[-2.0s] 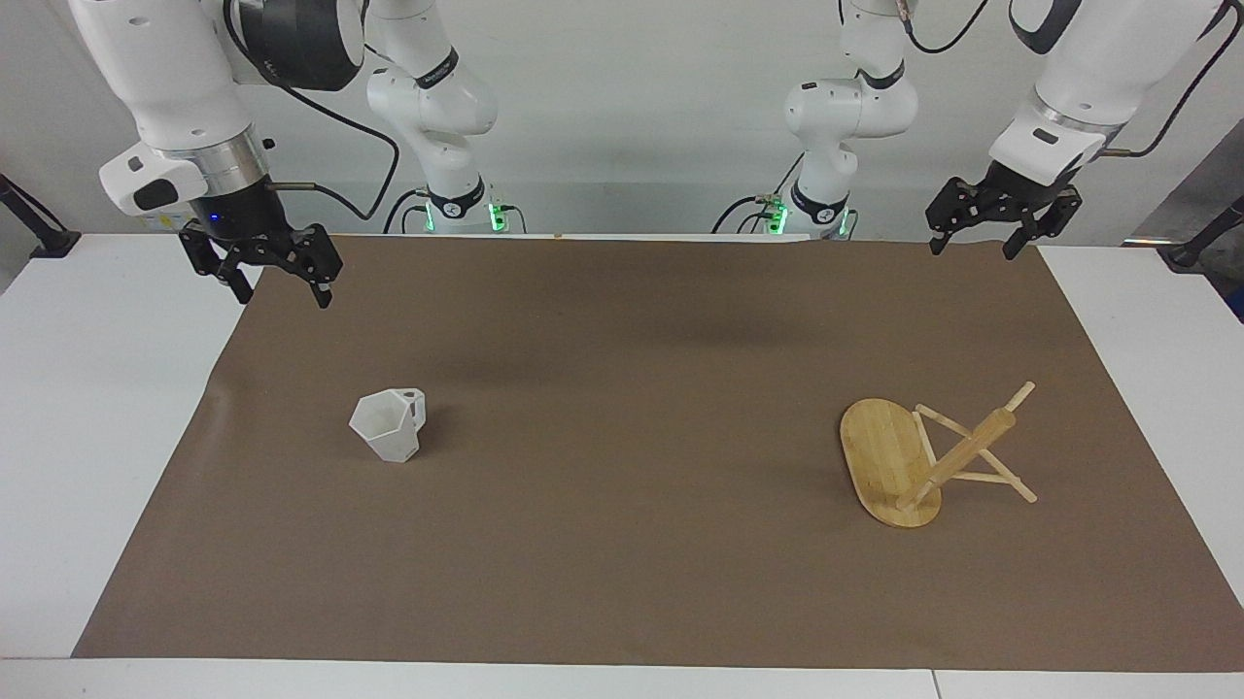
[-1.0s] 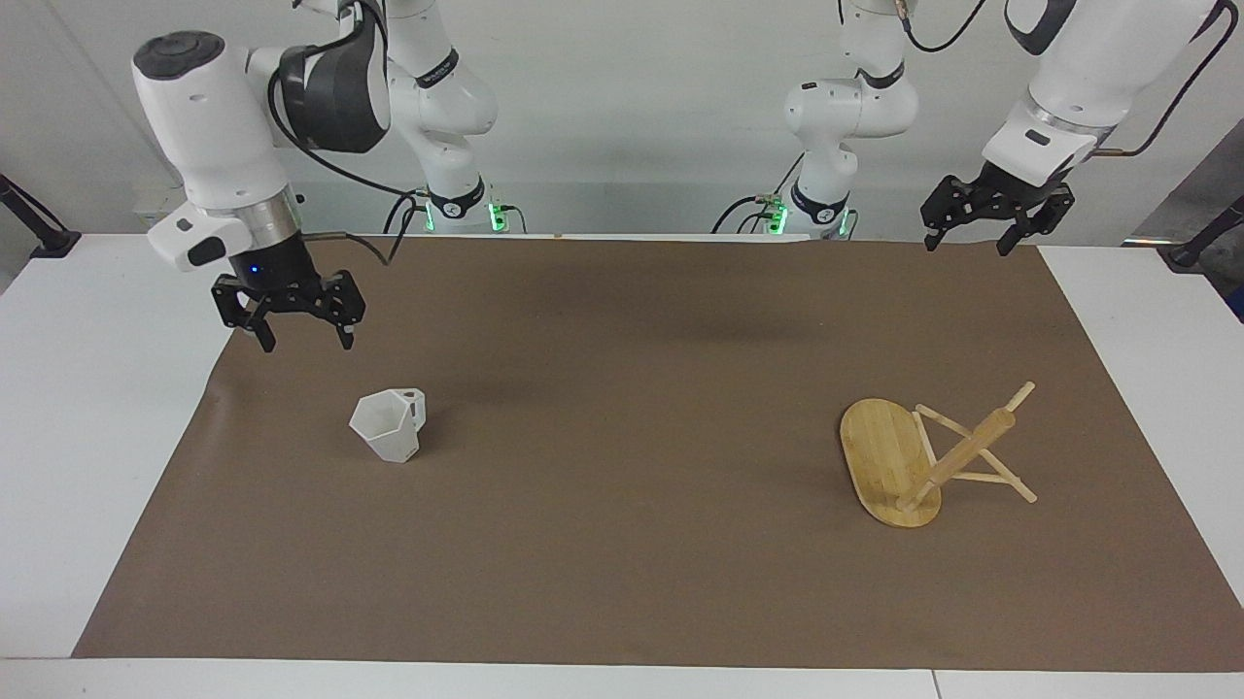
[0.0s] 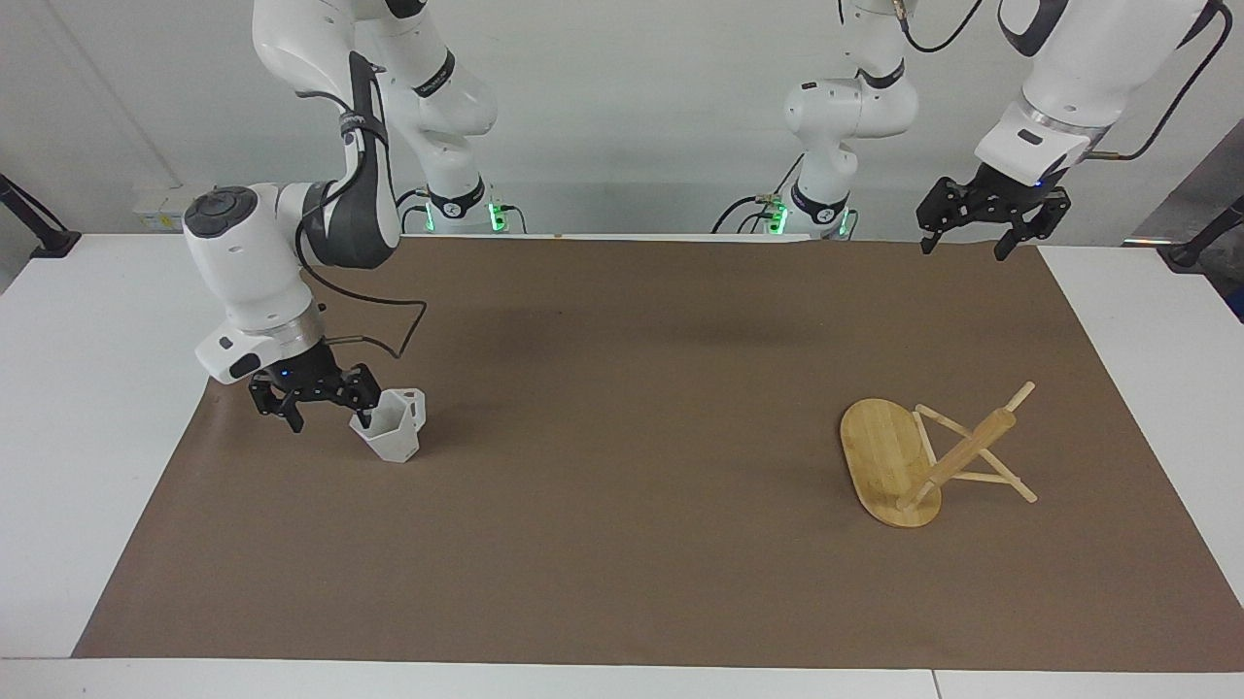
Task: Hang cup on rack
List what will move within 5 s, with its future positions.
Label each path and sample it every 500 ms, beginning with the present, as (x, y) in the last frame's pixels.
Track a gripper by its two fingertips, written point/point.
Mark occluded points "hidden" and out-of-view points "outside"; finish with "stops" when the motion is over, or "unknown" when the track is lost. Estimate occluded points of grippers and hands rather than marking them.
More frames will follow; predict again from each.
white faceted cup: (389, 423) (389, 423) (389, 423) (389, 423) (386, 423) (385, 423) (432, 340) (537, 244) (661, 210) (716, 199) (726, 204)
robot's left gripper: (923, 251)/(991, 256) (920, 251)/(987, 256) (915, 251)/(983, 257) (912, 251)/(979, 257) (908, 255)/(975, 262) (910, 255)/(977, 262) (912, 260)/(982, 273) (869, 268)/(935, 296) (820, 257)/(875, 293) (806, 228)/(851, 270) (780, 205)/(820, 251)
robot's right gripper: (315, 429)/(375, 425) (301, 431)/(364, 428) (314, 428)/(373, 425) (323, 425)/(379, 422) (344, 428)/(363, 427) (351, 425)/(355, 424) (380, 350)/(383, 349) (503, 255)/(506, 253) (658, 227)/(661, 225) (680, 228)/(683, 226) (693, 235)/(696, 233)

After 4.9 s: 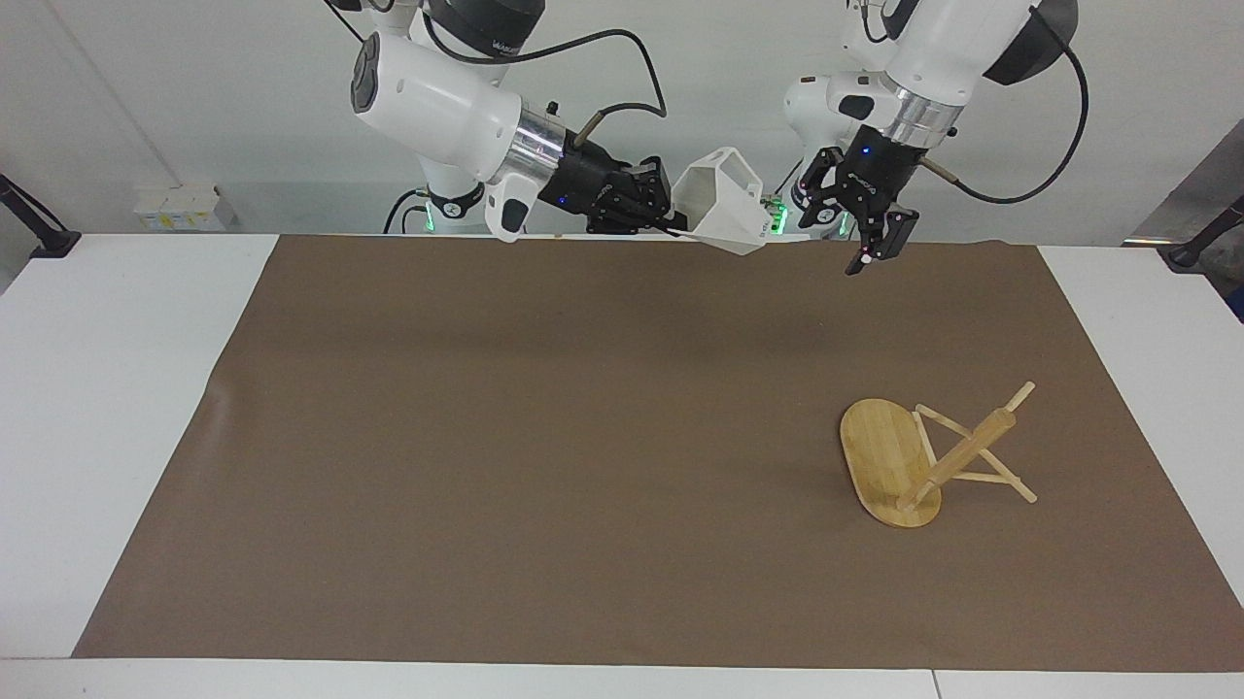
white faceted cup: (723, 202) (734, 209) (746, 216) (751, 219) (753, 220) (756, 224) (758, 233) stops
robot's left gripper: (788, 212)/(829, 257) (767, 198)/(806, 243) (750, 204)/(792, 246) (750, 213)/(797, 253) (765, 220)/(817, 258) (776, 236)/(828, 271) (765, 245)/(810, 278) (771, 252)/(819, 286) (761, 253)/(807, 287) (757, 248)/(800, 281) (759, 256)/(792, 281)
robot's right gripper: (687, 234)/(690, 232) (696, 237)/(699, 235) (703, 241)/(706, 239) stops

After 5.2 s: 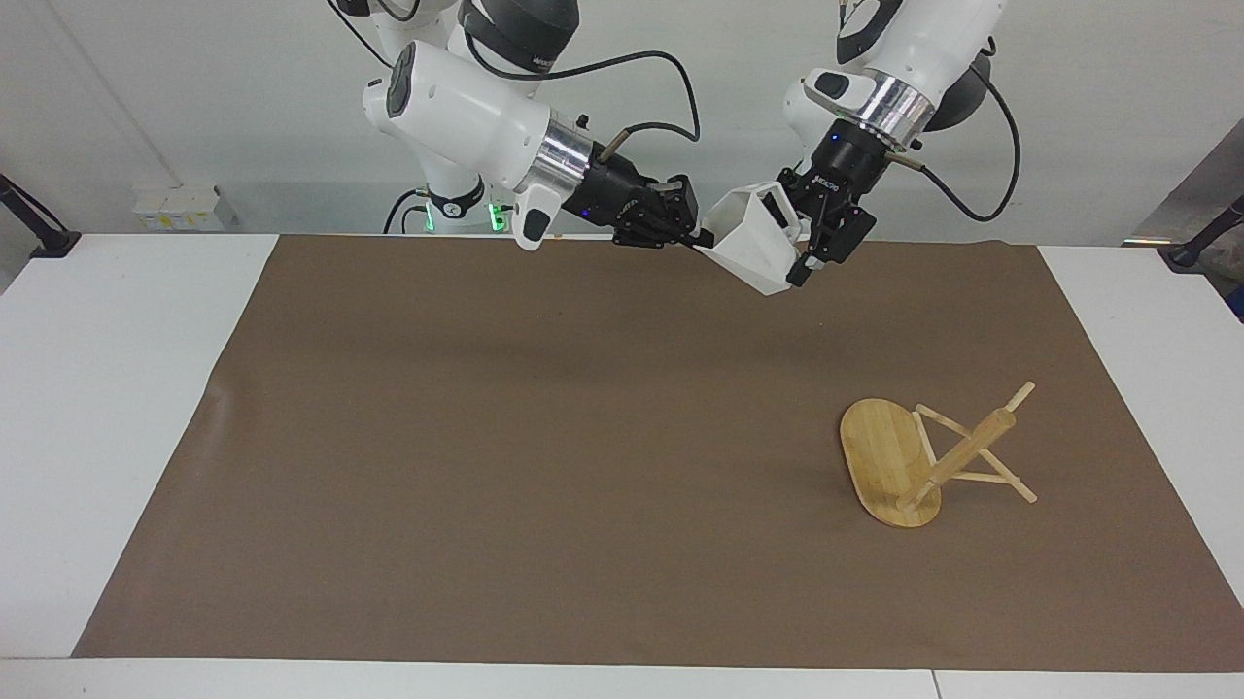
white faceted cup: (750, 239) (750, 245) (763, 246) (795, 258) (817, 289) (839, 333) (844, 383) (851, 413) (861, 418) (881, 422) (903, 425)
robot's left gripper: (759, 256)/(792, 281) (767, 258)/(802, 283) (771, 255)/(809, 282) (798, 259)/(842, 288) (810, 271)/(857, 294) (819, 301)/(864, 318) (819, 358)/(860, 371) (827, 385)/(865, 395) (829, 386)/(865, 395) (856, 391)/(886, 398) (868, 394)/(893, 399)
robot's right gripper: (708, 245)/(710, 243) (700, 248)/(718, 238) (687, 252)/(724, 231) (615, 289)/(668, 260) (364, 320)/(429, 299) (240, 300)/(319, 306) (254, 294)/(329, 300) (277, 282)/(348, 285) stops

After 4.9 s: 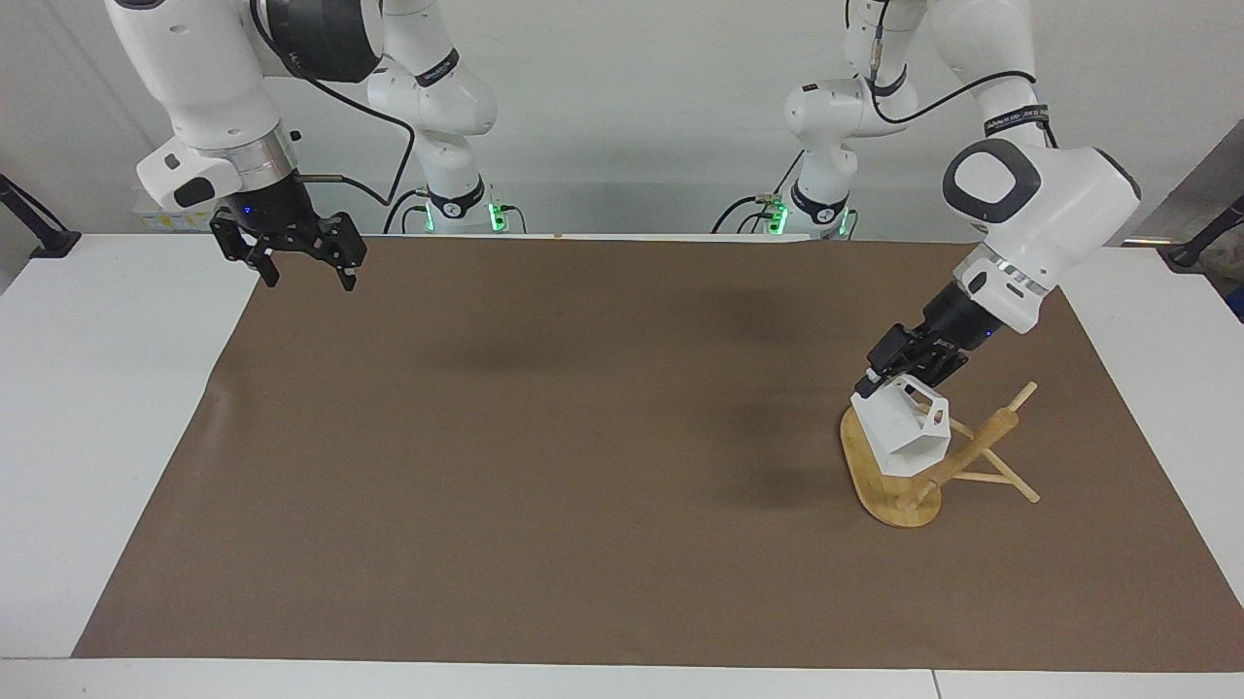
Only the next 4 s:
white faceted cup: (902, 425) (910, 425) (918, 426) (927, 460) stops
robot's left gripper: (867, 394)/(892, 399) (873, 393)/(897, 398) (878, 390)/(901, 394) (896, 349)/(941, 356) (934, 298)/(994, 302) (957, 258)/(1024, 262) (959, 245)/(1026, 251) (946, 236)/(1017, 242) (940, 226)/(1010, 233)

